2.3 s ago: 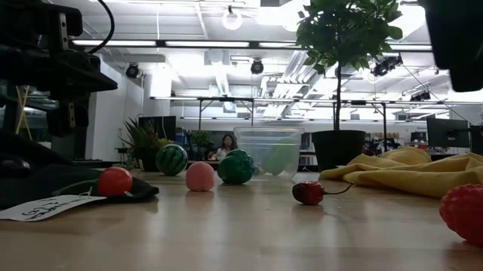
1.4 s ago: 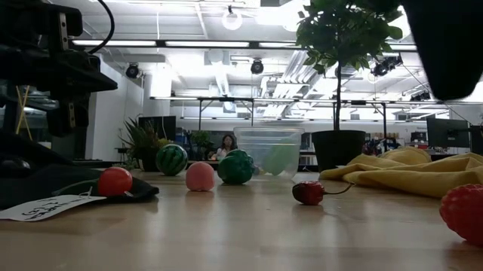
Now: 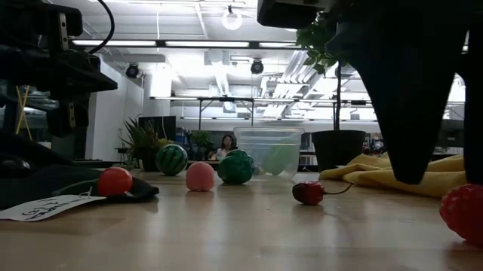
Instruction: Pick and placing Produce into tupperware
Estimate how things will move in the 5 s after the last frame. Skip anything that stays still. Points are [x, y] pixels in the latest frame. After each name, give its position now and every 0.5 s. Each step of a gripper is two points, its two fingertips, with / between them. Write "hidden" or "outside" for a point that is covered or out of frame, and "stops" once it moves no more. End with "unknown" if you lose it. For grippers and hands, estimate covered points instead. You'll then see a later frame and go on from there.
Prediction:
red toy raspberry: [469, 215] [469, 215] [469, 215] [469, 215] [469, 215] [469, 215] [475, 216] [452, 165] [422, 102] [397, 51] hidden
robot's right gripper: [412, 181]/outside [412, 181]/outside [416, 182]/outside [430, 201]/outside [437, 219]/outside [445, 239]/outside [468, 239]/outside [469, 232]/outside [420, 145]/[453, 147] [364, 51]/[390, 58] outside/[360, 5]

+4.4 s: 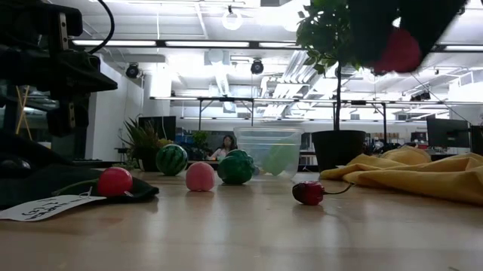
red toy raspberry: [397, 51] hidden hidden hidden hidden [340, 20] [319, 56] [288, 93] [266, 112] [263, 116] [260, 120]
robot's right gripper: [374, 67]/[401, 72] [348, 8]/[368, 16] outside outside outside outside/[334, 0] [313, 66]/[321, 70] [277, 98]/[286, 102] [257, 116]/[265, 119] [253, 122]/[261, 124] [252, 124]/[261, 126]

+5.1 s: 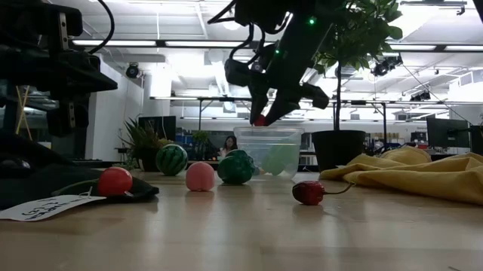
red toy raspberry: [260, 121] [263, 140] [266, 159] [268, 171] stops
robot's right gripper: [252, 124]/[261, 126] [250, 124]/[262, 127] [248, 123]/[260, 126] [235, 102]/[247, 107] [211, 74]/[223, 83] [192, 5]/[203, 31] [287, 22]/[291, 51] [302, 89]/[306, 102] [302, 90]/[315, 107] [319, 110]/[337, 122] [302, 127]/[329, 137]

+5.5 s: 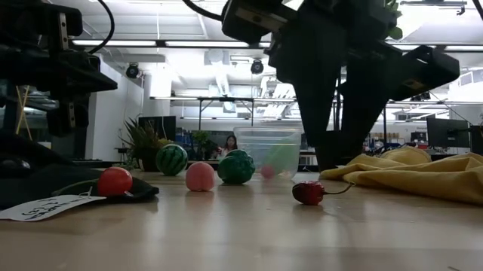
dark red chili pepper: [310, 193] [310, 193] [310, 193] [310, 193] [310, 193] [313, 193] [311, 188] [296, 160] [294, 105] [309, 53] [305, 55]
robot's right gripper: [313, 146]/[343, 155] [298, 151]/[326, 159] [286, 178]/[326, 187] [285, 181]/[321, 189] [286, 193]/[323, 200] [293, 194]/[323, 200] [298, 195]/[315, 198] [268, 159]/[284, 164] [277, 107]/[290, 113] [302, 48]/[310, 55] [307, 52]/[313, 55]

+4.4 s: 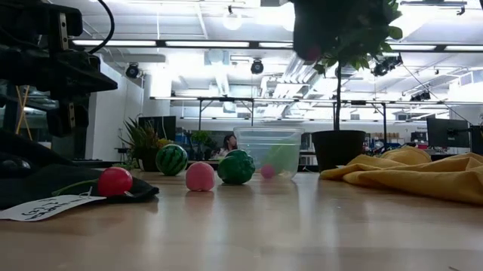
dark red chili pepper: [309, 52] [306, 55] [290, 67] [266, 95] [261, 115] [263, 124] [259, 144] [256, 164] [254, 172] stops
robot's right gripper: [297, 55]/[306, 61] [311, 49]/[317, 53] [285, 66]/[291, 68] [256, 99]/[262, 100] [255, 120]/[261, 120] [258, 124]/[264, 124] [257, 128]/[263, 128] [255, 128]/[265, 127] [235, 111]/[245, 113] [199, 21]/[207, 33] outside

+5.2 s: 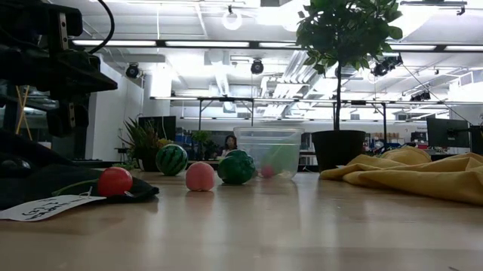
robot's left gripper: [115, 87]/[115, 87] [116, 87]/[116, 87] [116, 87]/[116, 87] [116, 87]/[116, 87] [115, 87]/[115, 87] [116, 87]/[116, 87] [116, 87]/[116, 87] [116, 87]/[116, 87] [116, 87]/[116, 87] [116, 87]/[116, 87] [124, 92]/[124, 92]
robot's right gripper: outside outside [349, 36]/[346, 48] [358, 59]/[357, 69] [353, 84]/[354, 91] [355, 96]/[357, 103] [357, 98]/[358, 104] [358, 96]/[357, 101] [359, 102]/[359, 107] stops

